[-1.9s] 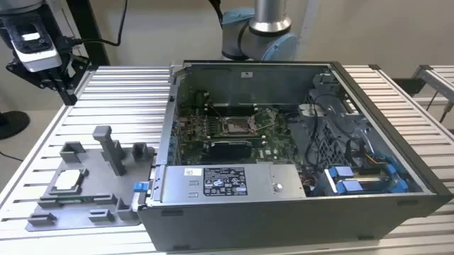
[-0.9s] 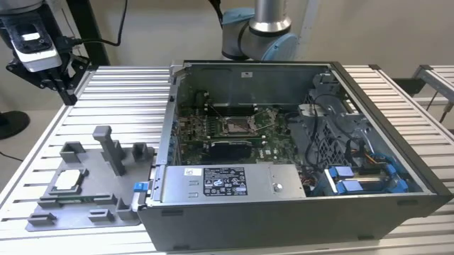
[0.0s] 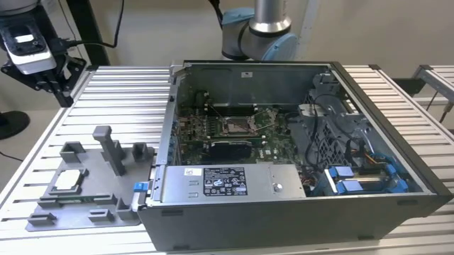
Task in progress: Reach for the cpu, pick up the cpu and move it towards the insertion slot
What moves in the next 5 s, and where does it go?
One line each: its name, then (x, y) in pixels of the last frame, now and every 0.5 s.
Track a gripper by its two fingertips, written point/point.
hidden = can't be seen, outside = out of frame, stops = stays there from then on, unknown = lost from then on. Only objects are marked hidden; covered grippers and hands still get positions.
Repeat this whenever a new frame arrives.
gripper: (67, 103)/(67, 103) (61, 107)/(61, 107) (54, 112)/(54, 112) (46, 115)/(46, 115) (41, 116)/(41, 116) (41, 116)/(41, 116) (41, 116)/(41, 116) (63, 110)/(12, 111) stops

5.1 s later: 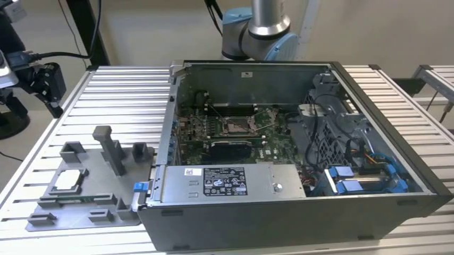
gripper: (63, 109)/(12, 111) (64, 110)/(12, 111) (64, 111)/(13, 112) (65, 112)/(14, 113) (65, 112)/(14, 113) (65, 113)/(15, 114) (66, 114)/(16, 116) (67, 116)/(17, 117) (68, 118)/(18, 119) (69, 119)/(20, 121) (70, 121)/(21, 122)

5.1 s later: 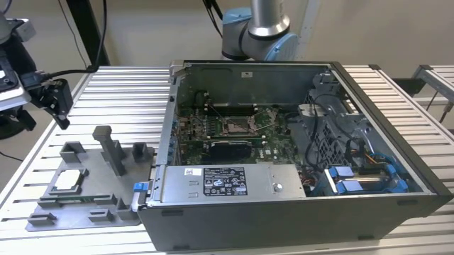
gripper: (70, 121)/(21, 123) (70, 123)/(21, 124) (70, 124)/(22, 125) (71, 124)/(22, 125) (71, 124)/(22, 126) (71, 125)/(23, 127) (72, 126)/(24, 128) (72, 127)/(24, 129) stops

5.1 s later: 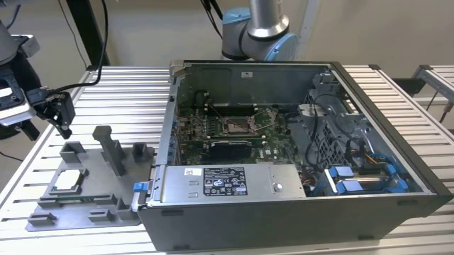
gripper: (71, 131)/(24, 133) (72, 132)/(25, 133) (72, 132)/(25, 133) (72, 132)/(25, 134) (72, 133)/(26, 135) (73, 135)/(28, 137) (74, 138)/(29, 140) (75, 141)/(30, 143) (76, 144)/(31, 146) (77, 146)/(32, 148) (77, 147)/(33, 149)

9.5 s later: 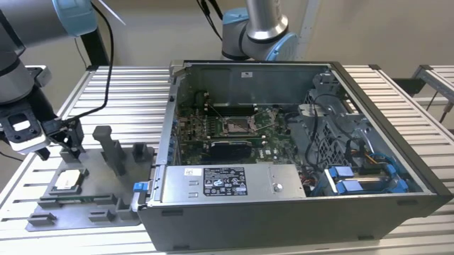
gripper: (79, 151)/(36, 153) (79, 151)/(36, 153) (79, 151)/(36, 154) (80, 152)/(36, 154) (80, 154)/(36, 156) (80, 156)/(36, 158) (79, 159)/(35, 161) stops

